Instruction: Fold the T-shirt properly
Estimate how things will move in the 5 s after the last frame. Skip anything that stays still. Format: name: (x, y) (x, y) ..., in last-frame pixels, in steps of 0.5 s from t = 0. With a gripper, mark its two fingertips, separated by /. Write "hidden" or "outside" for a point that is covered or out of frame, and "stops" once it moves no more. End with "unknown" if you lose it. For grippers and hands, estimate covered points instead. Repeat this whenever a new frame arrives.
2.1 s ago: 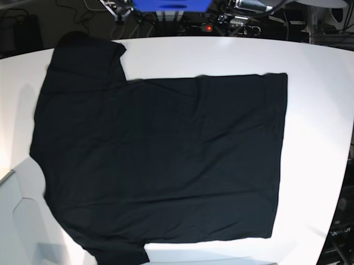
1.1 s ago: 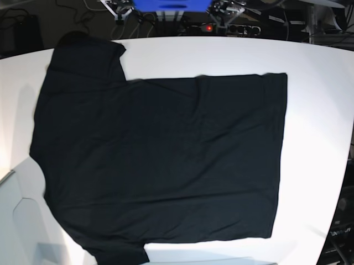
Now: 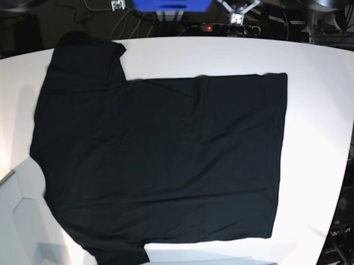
robot's left gripper: (229, 9)/(229, 9) (255, 19)/(255, 19) (303, 61)/(295, 62) (302, 79)/(289, 82) (288, 76)/(275, 78) (287, 73)/(274, 76) (284, 74)/(279, 75) (282, 74)/(281, 75) (282, 74)/(281, 75) (289, 73)/(289, 73) (291, 78)/(290, 79)
robot's right gripper: outside (114, 4)/(113, 5) (101, 33)/(100, 33) (108, 51)/(92, 54) (108, 52)/(92, 56) (108, 53)/(92, 56) (91, 65)/(74, 67) (61, 78)/(46, 78) (60, 73)/(46, 73) (74, 72)/(72, 73) (54, 79)/(53, 79)

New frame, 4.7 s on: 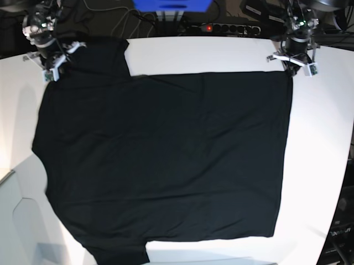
black T-shirt: (155, 152) (156, 151) (159, 156) (162, 170) (164, 182) (164, 182) (164, 182) (164, 183) stops
robot's left gripper: (289, 73)/(289, 73) (297, 76)/(297, 77) (305, 84)/(304, 84) (311, 115)/(311, 115) (311, 137)/(310, 137) (310, 137)/(310, 138) (308, 145)/(307, 145) (306, 156)/(306, 157) (298, 162)/(297, 162) (304, 156)/(289, 165) (301, 129)/(284, 138)
robot's right gripper: (64, 69)/(63, 70) (52, 83)/(51, 83) (45, 102)/(43, 102) (57, 146)/(55, 147) (64, 178)/(62, 178) (78, 186)/(77, 186) (78, 187)/(76, 188) (73, 188)/(72, 188) (69, 191)/(68, 191) (79, 183)/(68, 185) (70, 184)/(57, 186)

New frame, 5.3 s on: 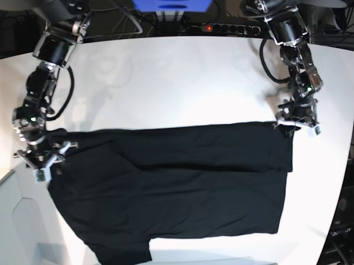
black T-shirt: (165, 185) (165, 185) (165, 185) (166, 181) (170, 184) (173, 185) (169, 161) (170, 139) (171, 120) (170, 116) (170, 115)
robot's left gripper: (293, 130)/(284, 135) (287, 131)/(286, 132) (288, 129)/(287, 130) (293, 122)/(292, 123) (303, 135)/(302, 135) (312, 145)/(311, 145) (310, 110)/(309, 110) (308, 79)/(307, 79) (306, 62)/(305, 62) stops
robot's right gripper: (62, 172)/(49, 174) (46, 147)/(35, 146) (49, 142)/(38, 140) (47, 138)/(44, 137) (32, 170)/(29, 171) (39, 177)/(36, 178) (35, 129)/(32, 130) (40, 97)/(38, 98) (42, 72)/(40, 72) (46, 63)/(43, 64) (45, 61)/(40, 63)

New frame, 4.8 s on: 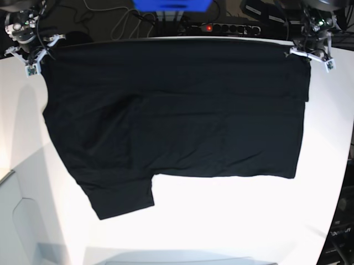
black T-shirt: (170, 115) (170, 114) (170, 114) (170, 114) (170, 114) (170, 114) (170, 114) (170, 114) (170, 114) (170, 112) (170, 100)
robot's left gripper: (305, 60)/(304, 61) (315, 61)/(300, 66) (334, 80)/(319, 88) (340, 129)/(324, 139) (322, 160)/(307, 169) (314, 159)/(298, 167) (303, 166)/(287, 172) (293, 169)/(289, 170) (289, 174)/(288, 175) (298, 167)/(297, 167) (301, 133)/(300, 133)
robot's right gripper: (44, 62)/(42, 62) (41, 69)/(31, 71) (31, 102)/(20, 103) (59, 164)/(48, 166) (74, 185)/(64, 185) (79, 176)/(69, 175) (77, 174)/(76, 174) (77, 174)/(76, 174) (75, 175)/(74, 175) (63, 176)/(61, 176) (66, 145)/(65, 145)

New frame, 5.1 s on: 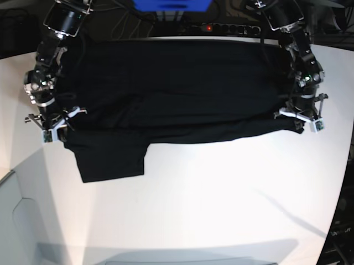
robot's left gripper: (298, 127)/(297, 127) (301, 126)/(296, 127) (320, 125)/(306, 132) (310, 127)/(296, 133) (304, 130)/(303, 131) (309, 137)/(309, 138) stops
robot's right gripper: (67, 141)/(65, 141) (69, 138)/(62, 139) (69, 145)/(59, 147) (73, 147)/(63, 149) (72, 151)/(62, 153) (72, 177)/(60, 178) (93, 180)/(82, 182) (89, 180)/(78, 180) (85, 175)/(74, 175) (85, 171)/(73, 172) (86, 169)/(76, 170)

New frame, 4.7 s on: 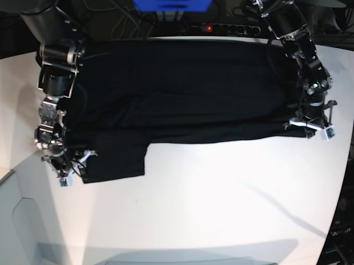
black T-shirt: (170, 97) (170, 97) (171, 95) (173, 91) (174, 87) (174, 84) (175, 83) (175, 82) (175, 80) stops
robot's left gripper: (308, 136)/(308, 137) (308, 136)/(308, 137) (315, 138)/(314, 138) (314, 126)/(313, 126) (319, 121)/(318, 121) (321, 120)/(321, 121) (323, 114)/(322, 114) (321, 104)/(320, 105) (319, 91)/(319, 91) (316, 84)/(316, 84) (318, 78)/(302, 80)
robot's right gripper: (86, 171)/(75, 172) (85, 169)/(84, 170) (66, 174)/(65, 174) (77, 114)/(76, 114) (81, 82)/(80, 83) (76, 71)/(75, 72) (80, 57)/(79, 58) (69, 58)/(68, 58) (70, 57)/(68, 57) (69, 59)/(68, 60) (63, 63)/(54, 66)

